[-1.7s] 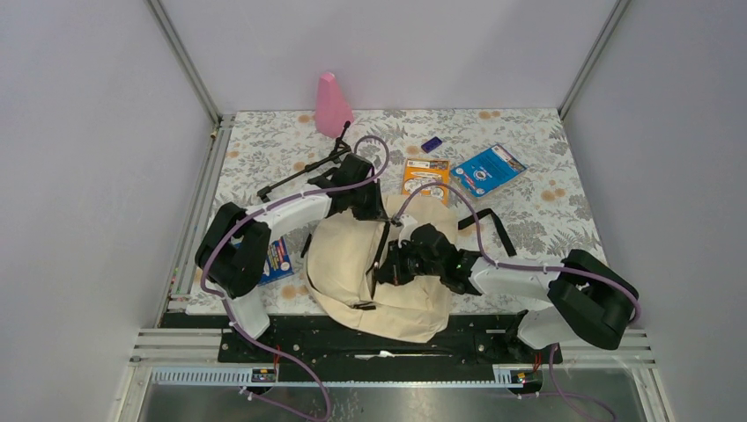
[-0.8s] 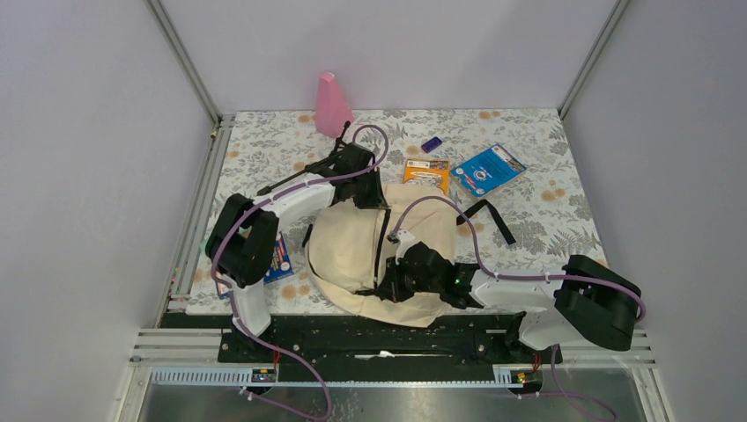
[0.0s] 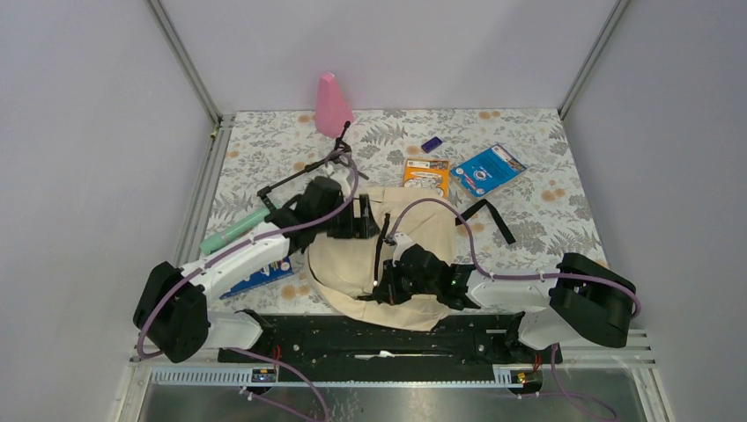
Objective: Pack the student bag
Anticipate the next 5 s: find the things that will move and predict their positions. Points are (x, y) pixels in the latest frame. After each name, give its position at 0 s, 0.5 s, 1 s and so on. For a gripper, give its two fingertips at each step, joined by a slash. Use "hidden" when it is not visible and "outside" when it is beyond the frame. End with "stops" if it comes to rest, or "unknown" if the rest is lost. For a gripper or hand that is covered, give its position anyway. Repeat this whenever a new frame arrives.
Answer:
beige backpack: (383, 258) (385, 258) (392, 257) (401, 256) (400, 258) (406, 251) (424, 232) (447, 212) (447, 225) (437, 230) (436, 230)
robot's left gripper: (354, 229)/(378, 229) (370, 260)/(381, 260) (394, 242)/(394, 242) (397, 219)/(398, 219) (337, 220)/(362, 216) (314, 239)/(340, 232) (307, 239)/(334, 232) (318, 239)/(343, 236) (334, 247)/(356, 248) (359, 258)/(379, 265) (405, 255)/(425, 274)
robot's right gripper: (374, 296)/(374, 296) (374, 296)/(374, 296) (389, 277)/(389, 277) (405, 294)/(407, 293) (388, 267)/(421, 257) (399, 264)/(408, 262) (442, 221)/(442, 221) (492, 191)/(492, 191) (473, 215)/(473, 215) (449, 226)/(449, 226) (455, 225)/(482, 227)

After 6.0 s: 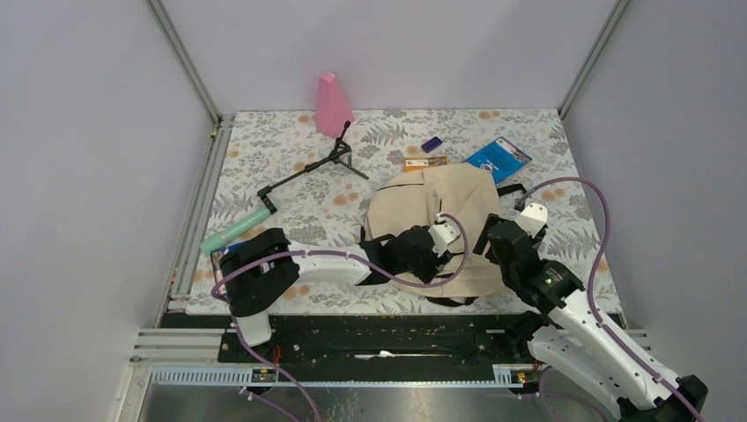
robot's left gripper: (430, 254)/(441, 268) (429, 263)/(437, 273) (436, 275)/(436, 276) (438, 265)/(438, 265) (429, 259)/(429, 260) (426, 258)/(426, 258) (409, 247)/(410, 247) (382, 231)/(383, 231) (376, 244)/(397, 246) (369, 259)/(391, 254) (372, 264)/(384, 261)
robot's right gripper: (483, 236)/(511, 244) (481, 237)/(509, 244) (480, 239)/(508, 247) (464, 251)/(486, 256) (441, 258)/(460, 261) (436, 261)/(450, 261) (439, 255)/(439, 255) (444, 255)/(444, 255) (428, 258)/(447, 255) (404, 265)/(419, 261) (392, 274)/(403, 272)

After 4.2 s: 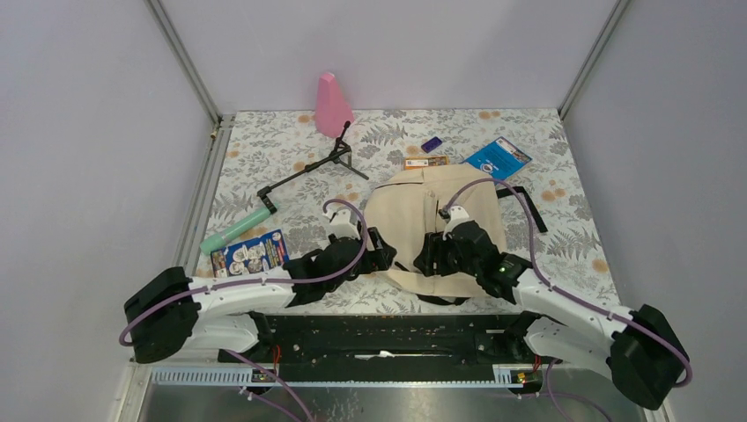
beige backpack: (435, 231) (435, 231) (438, 232) (443, 236) (439, 235) (433, 232) (426, 228) (426, 228) (424, 227) (418, 226) (415, 226)
orange booklet: (426, 178) (426, 178) (426, 178) (426, 178) (424, 177) (422, 176) (417, 174) (417, 174) (415, 173) (408, 170) (404, 168)
robot's left gripper: (368, 252)/(394, 249) (373, 262)/(387, 259) (373, 266)/(385, 264) (393, 263)/(411, 271) (409, 278)/(426, 294) (416, 294)/(429, 307) (413, 285)/(430, 301) (409, 276)/(428, 290) (409, 283)/(416, 288) (428, 298)/(434, 303) (420, 282)/(436, 297)
robot's right gripper: (414, 262)/(431, 258) (395, 268)/(407, 266) (397, 277)/(411, 274) (421, 284)/(439, 285) (449, 284)/(479, 294) (450, 275)/(475, 287) (447, 265)/(461, 270) (455, 272)/(482, 284) (457, 270)/(477, 281) (472, 265)/(472, 265) (458, 258)/(476, 262)

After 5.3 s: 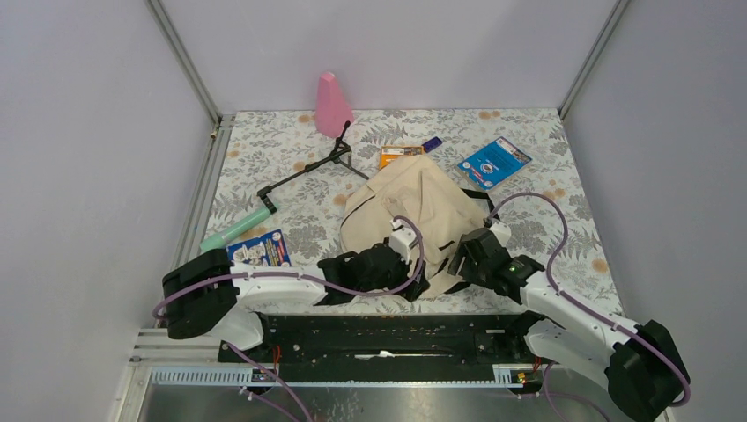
robot's left gripper: (409, 269)/(428, 283) (423, 291)/(435, 303) (444, 293)/(454, 305) (429, 269)/(447, 283) (424, 270)/(434, 279) (427, 278)/(437, 290) (442, 287)/(445, 290) (447, 292)/(447, 293) (430, 292)/(430, 292) (415, 281)/(415, 281) (403, 282)/(403, 282)
robot's right gripper: (450, 267)/(472, 275) (433, 269)/(454, 280) (448, 265)/(456, 268) (457, 263)/(457, 264) (457, 264)/(457, 265) (457, 265)/(457, 265) (457, 265)/(457, 265) (458, 265)/(459, 265) (457, 260)/(458, 260) stops

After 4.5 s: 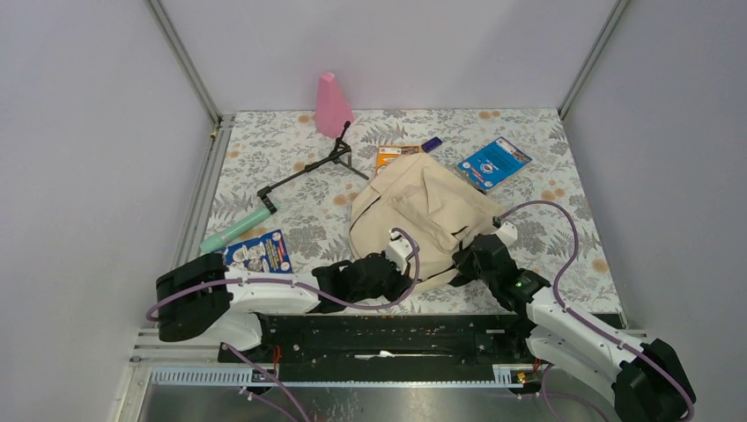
robot's left gripper: (413, 281)/(413, 281) (402, 281)/(402, 281) (390, 276)/(390, 277) (366, 263)/(367, 264) (362, 259)/(362, 259) (364, 258)/(364, 258) (364, 261)/(364, 261) (364, 260)/(364, 261) (364, 261)/(364, 261) (355, 252)/(356, 252) (347, 236)/(347, 236)
robot's right gripper: (456, 255)/(457, 256) (457, 255)/(458, 255) (458, 254)/(459, 255) (459, 255)/(460, 255) (458, 250)/(480, 260) (438, 235)/(463, 235) (381, 256)/(400, 246) (380, 267)/(398, 255) (389, 256)/(389, 256) (391, 251)/(391, 251) (397, 252)/(397, 252)

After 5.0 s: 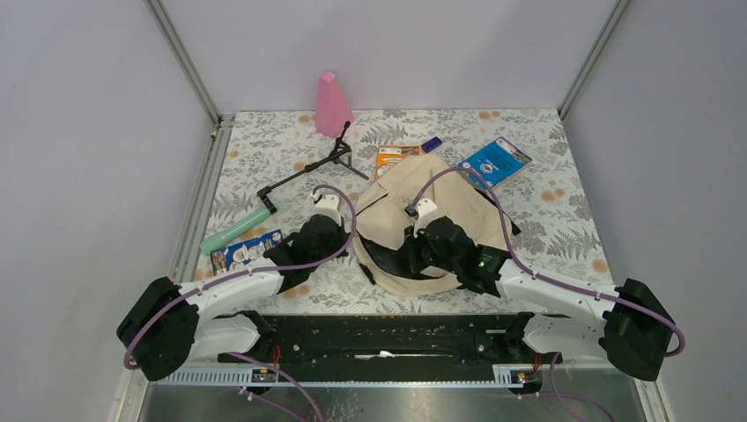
robot's left gripper: (346, 235)/(347, 235) (346, 215)/(346, 215) (353, 206)/(353, 206) (354, 208)/(355, 209) (324, 211)/(348, 213) (316, 237)/(341, 232) (342, 237)/(360, 233) (353, 245)/(365, 240) (362, 245)/(365, 244) stops
robot's right gripper: (398, 252)/(398, 252) (397, 257)/(397, 257) (393, 266)/(393, 266) (384, 272)/(400, 261) (375, 257)/(395, 244) (360, 225)/(378, 218) (350, 224)/(365, 222) (347, 213)/(359, 212) (349, 215)/(360, 214) (354, 214)/(356, 214) (361, 206)/(361, 206)

